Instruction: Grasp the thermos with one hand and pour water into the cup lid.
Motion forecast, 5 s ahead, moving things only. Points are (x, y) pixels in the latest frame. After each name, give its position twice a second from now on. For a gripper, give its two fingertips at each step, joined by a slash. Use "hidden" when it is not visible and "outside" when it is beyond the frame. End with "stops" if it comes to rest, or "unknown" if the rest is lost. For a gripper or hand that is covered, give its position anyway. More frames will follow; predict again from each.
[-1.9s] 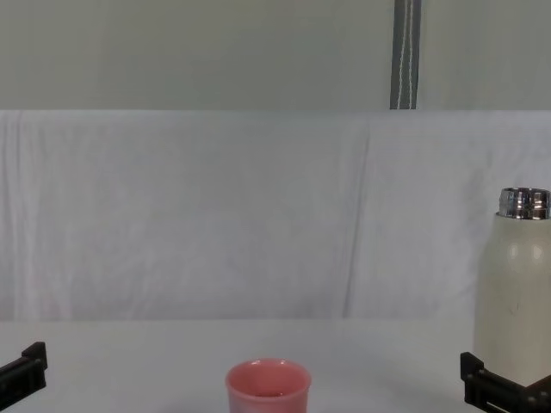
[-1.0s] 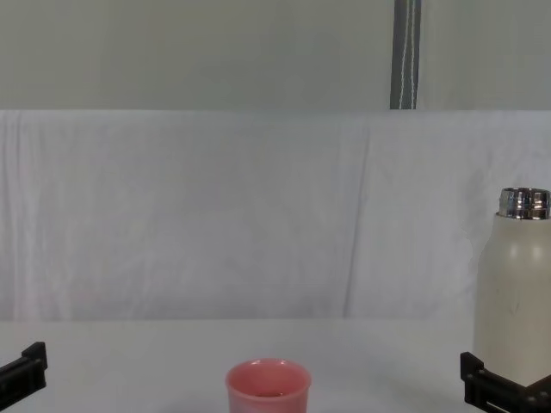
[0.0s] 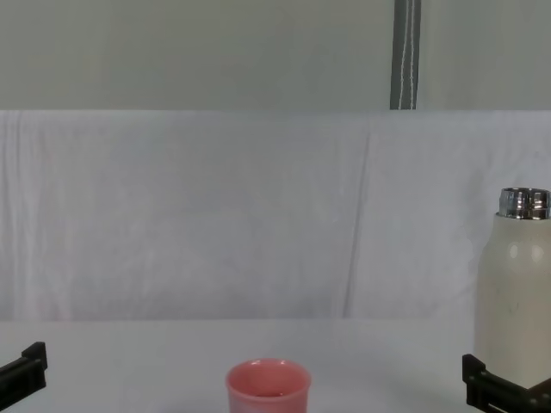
cream thermos bottle: (514, 321) (514, 321) (514, 321) (514, 321) (514, 321) (514, 321) (514, 321) (514, 321) (515, 300) (517, 279) (509, 266)
robot's right gripper: (465, 356)/outside (483, 341)/outside (493, 329)/outside (487, 328)/outside (483, 319)/outside (472, 316)/(544, 315) (471, 315)/(543, 314) (473, 316)/(541, 314) (475, 312)/(543, 311) (473, 274)/(540, 270) (471, 264)/(537, 256)

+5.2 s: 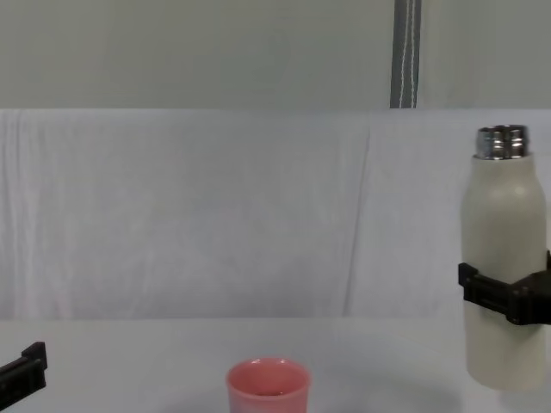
cream thermos bottle: (504, 262) (468, 247) (444, 259) (424, 284) (410, 309) (404, 333) (403, 338) (402, 326) (402, 322) (401, 322) (398, 317)
robot's right gripper: (460, 263)/(525, 249) (425, 264)/(484, 224) (408, 282)/(460, 228) (395, 313)/(437, 248) (385, 341)/(421, 269) (383, 367)/(409, 291) (387, 373)/(407, 295) (387, 359)/(403, 280) (388, 355)/(401, 275) (388, 356)/(402, 276) (387, 351)/(399, 271)

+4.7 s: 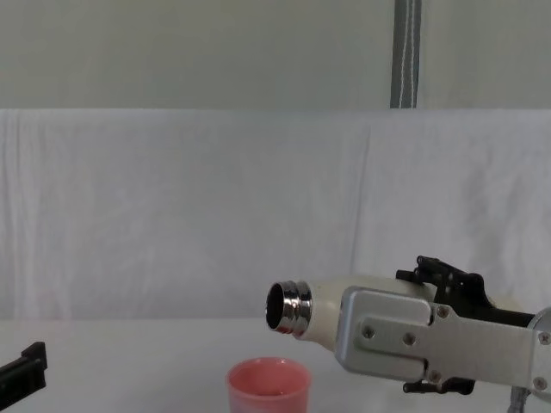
cream thermos bottle: (400, 323) (397, 313) (393, 312) (396, 311) (399, 311) (399, 306) (399, 301) (399, 297) (401, 293) (406, 289) (408, 287)
robot's right gripper: (387, 356)/(399, 276) (385, 347)/(396, 267) (382, 347)/(390, 267) (388, 346)/(392, 266) (392, 344)/(394, 264) (392, 339)/(392, 259) (394, 335)/(393, 255) (393, 332)/(393, 252) (395, 327)/(394, 247) (401, 322)/(399, 242) (404, 320)/(402, 241)

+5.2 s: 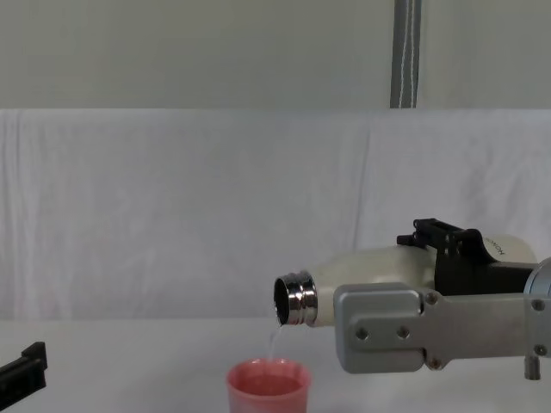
cream thermos bottle: (408, 286) (408, 286) (401, 284) (399, 278) (405, 282) (425, 279) (446, 277) (460, 271) (461, 271) (472, 274) (495, 289)
robot's right gripper: (403, 320)/(401, 241) (403, 320)/(400, 240) (390, 318)/(401, 238) (382, 312)/(406, 235) (384, 312)/(417, 239) (396, 307)/(440, 242) (406, 296)/(465, 248) (417, 285)/(483, 247) (416, 285)/(481, 247) (427, 282)/(496, 252) (450, 286)/(521, 270)

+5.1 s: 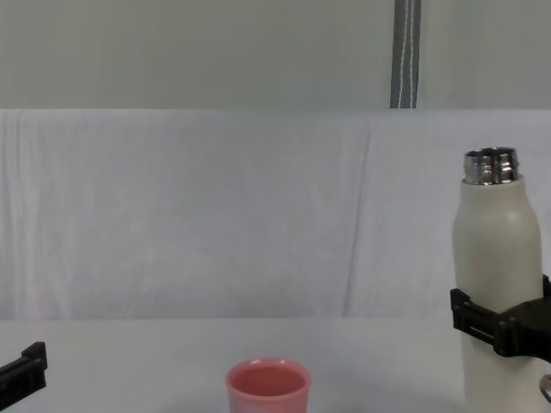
cream thermos bottle: (499, 292) (509, 305) (510, 309) (511, 314) (512, 319) (513, 321) stops
robot's right gripper: (454, 289)/(526, 275) (464, 299)/(537, 293) (466, 306)/(539, 302) (466, 309)/(539, 305) (468, 315)/(541, 310) (469, 316)/(541, 311) (469, 316)/(541, 311) (467, 316)/(543, 312) (468, 317)/(545, 312) (474, 318)/outside (485, 319)/outside

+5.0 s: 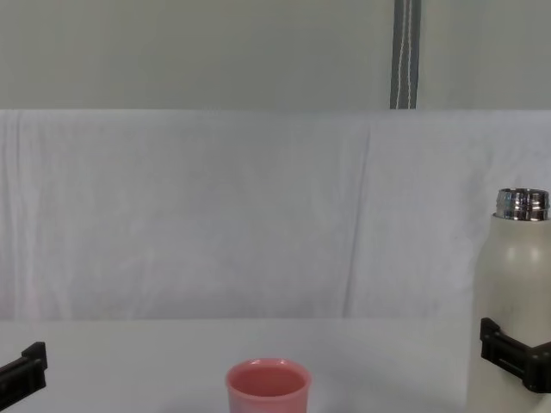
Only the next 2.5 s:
robot's right gripper: (485, 319)/outside (501, 331)/outside (499, 365)/outside (461, 385)/(549, 369) (434, 389)/(518, 371) (426, 389)/(508, 371)

